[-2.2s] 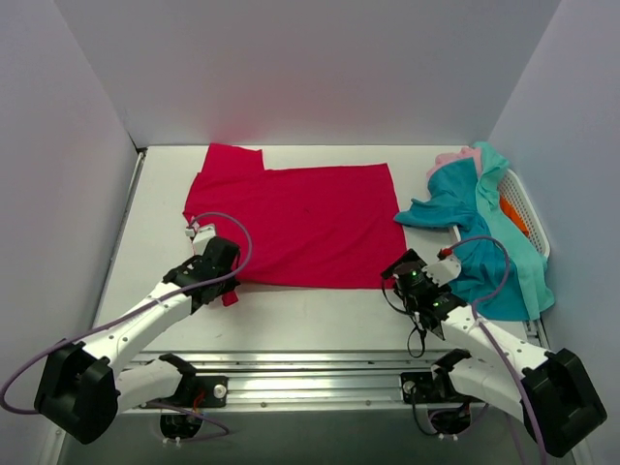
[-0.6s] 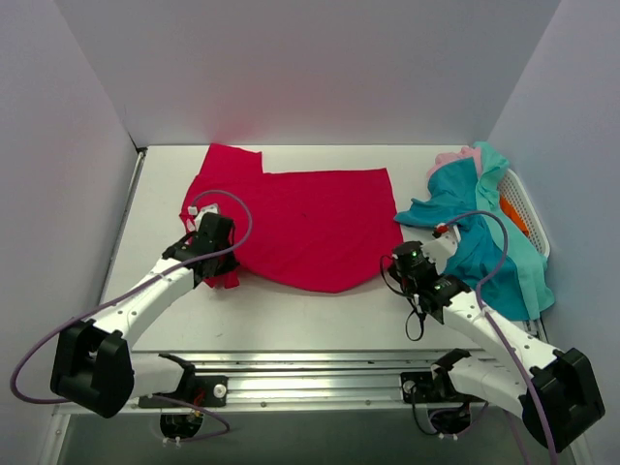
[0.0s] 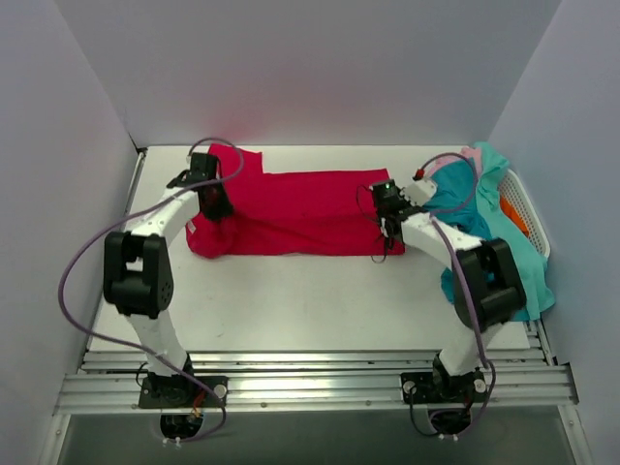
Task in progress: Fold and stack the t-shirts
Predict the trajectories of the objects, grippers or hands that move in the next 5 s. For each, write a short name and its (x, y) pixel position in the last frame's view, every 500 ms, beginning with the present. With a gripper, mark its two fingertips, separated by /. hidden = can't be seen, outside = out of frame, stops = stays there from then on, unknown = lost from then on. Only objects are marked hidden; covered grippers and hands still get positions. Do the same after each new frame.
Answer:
robot's left gripper: (223, 218)/(232, 214) (189, 225)/(215, 212) (202, 243)/(232, 231) (214, 259)/(244, 249) (214, 244)/(242, 234) (207, 247)/(234, 236) (202, 239)/(202, 238) (187, 208)/(187, 208) (155, 231)/(183, 221) (156, 234)/(185, 220) (183, 244)/(211, 234)
robot's right gripper: (392, 213)/(392, 213) (388, 193)/(409, 213) (367, 203)/(393, 222) (363, 215)/(388, 233) (363, 216)/(388, 234) (368, 217)/(393, 235) (367, 223)/(391, 240) (366, 221)/(390, 238) stops

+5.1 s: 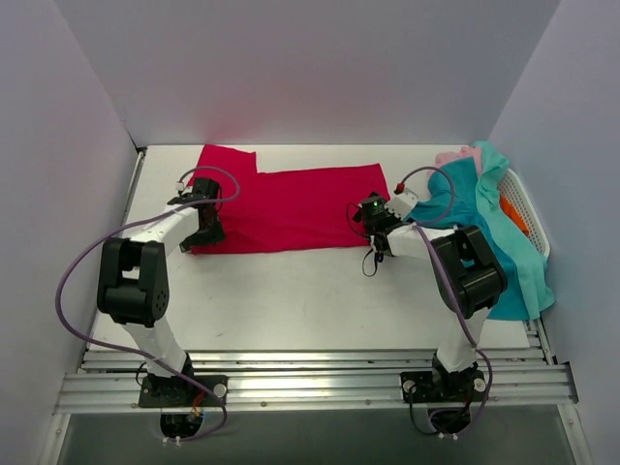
robot's left gripper: (189, 251)/(213, 244) (188, 252)/(208, 247) (188, 248)/(189, 247) (173, 243)/(174, 243) (135, 262)/(163, 250) (147, 253)/(174, 233) (183, 260)/(208, 242) (179, 178)/(202, 162) (185, 188)/(207, 174) (176, 204)/(203, 187) (171, 257)/(194, 237)
robot's right gripper: (365, 217)/(388, 234) (365, 217)/(388, 234) (365, 217)/(388, 234) (363, 215)/(386, 232) (362, 213)/(386, 230) (368, 222)/(392, 239) (372, 229)/(398, 247) (358, 170)/(386, 186) (351, 189)/(378, 199) (364, 214)/(392, 228) (378, 226)/(405, 243)

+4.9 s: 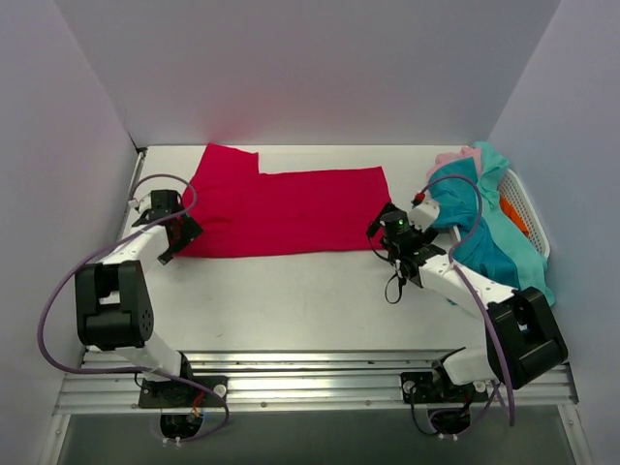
red t-shirt: (280, 207) (280, 207) (279, 208) (277, 208) (279, 215) (285, 231) (291, 247) stops
robot's left gripper: (173, 256)/(196, 236) (170, 263)/(193, 244) (180, 248)/(181, 247) (181, 248)/(181, 247) (181, 249)/(181, 249) (183, 264)/(183, 264) (174, 285)/(200, 265) (154, 214)/(179, 193) (188, 185)/(209, 168) stops
robot's right gripper: (378, 226)/(405, 243) (371, 238)/(399, 254) (372, 233)/(394, 247) (378, 237)/(393, 248) (385, 245)/(385, 245) (396, 257)/(396, 257) (398, 258)/(421, 281) (388, 234)/(413, 256) (371, 208)/(395, 226) (382, 178)/(404, 196) (392, 190)/(412, 209)

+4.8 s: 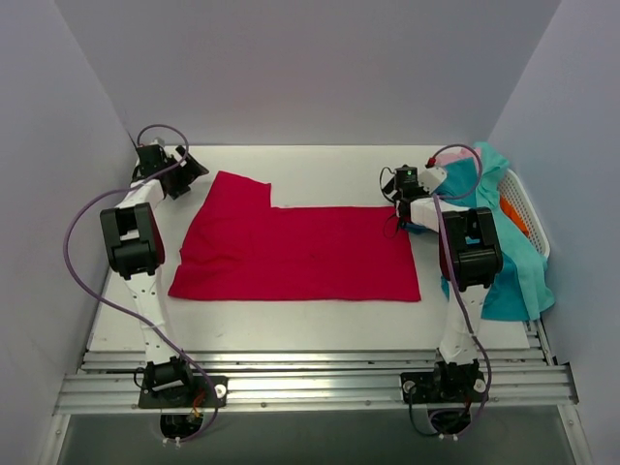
red t-shirt: (292, 248) (292, 248) (292, 248) (292, 248) (292, 248) (292, 248) (292, 248) (293, 249) (295, 250) (298, 261) (296, 267)
robot's left gripper: (190, 186)/(207, 169) (191, 186)/(208, 168) (192, 185)/(208, 168) (193, 185)/(208, 169) (208, 177)/(225, 165) (215, 180)/(229, 173) (223, 180)/(223, 179) (221, 183)/(221, 183) (213, 185)/(213, 185) (201, 219)/(201, 219) (185, 268)/(213, 255)
robot's right gripper: (394, 190)/(415, 209) (381, 191)/(401, 209) (387, 204)/(391, 207) (391, 207)/(391, 207) (392, 208)/(392, 208) (394, 209)/(394, 209) (394, 209)/(394, 209) (395, 209)/(395, 209) (400, 202)/(400, 202) (408, 224)/(408, 224) (393, 243)/(414, 264)

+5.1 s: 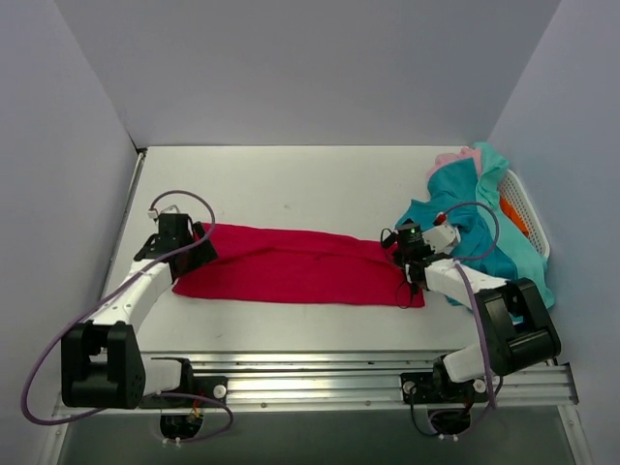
red t-shirt: (294, 267) (294, 267) (294, 259) (293, 250) (295, 241) (299, 233) stops
robot's left gripper: (184, 270)/(212, 255) (183, 270)/(210, 253) (203, 272)/(207, 269) (204, 234)/(204, 234) (232, 171)/(232, 170) (227, 153)/(251, 145) (218, 199)/(245, 187) (230, 252)/(255, 239) (228, 256)/(254, 244) (231, 260)/(257, 248) (234, 261)/(260, 250)
robot's right gripper: (390, 243)/(412, 266) (382, 224)/(404, 246) (386, 220)/(409, 242) (390, 214)/(412, 237) (385, 214)/(406, 236) (379, 219)/(401, 239) (376, 245)/(396, 262) (349, 277)/(367, 288) (361, 272)/(382, 286) (359, 281)/(380, 293) (360, 286)/(360, 286)

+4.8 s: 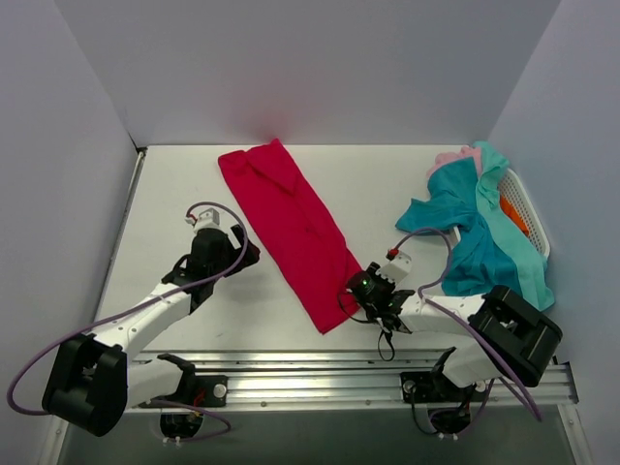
red t-shirt: (297, 232) (288, 234) (273, 231) (273, 231) (272, 231) (270, 233) (272, 242) (276, 248) (283, 252) (282, 243) (279, 229)
robot's left gripper: (232, 261)/(258, 250) (261, 287)/(289, 281) (260, 335)/(290, 332) (252, 337)/(282, 330) (254, 330)/(267, 327) (256, 329)/(257, 329) (252, 332)/(253, 332) (254, 333)/(255, 333) (260, 331)/(261, 330) (259, 310)/(260, 310) (250, 280)/(251, 280)
robot's right gripper: (360, 284)/(364, 286) (352, 291)/(352, 291) (308, 298)/(308, 298) (306, 299)/(306, 299) (304, 299)/(304, 299) (299, 304)/(299, 304) (307, 321)/(307, 321) (322, 326)/(322, 326) (332, 330)/(332, 330) (333, 311)/(333, 311) (336, 274)/(336, 274)

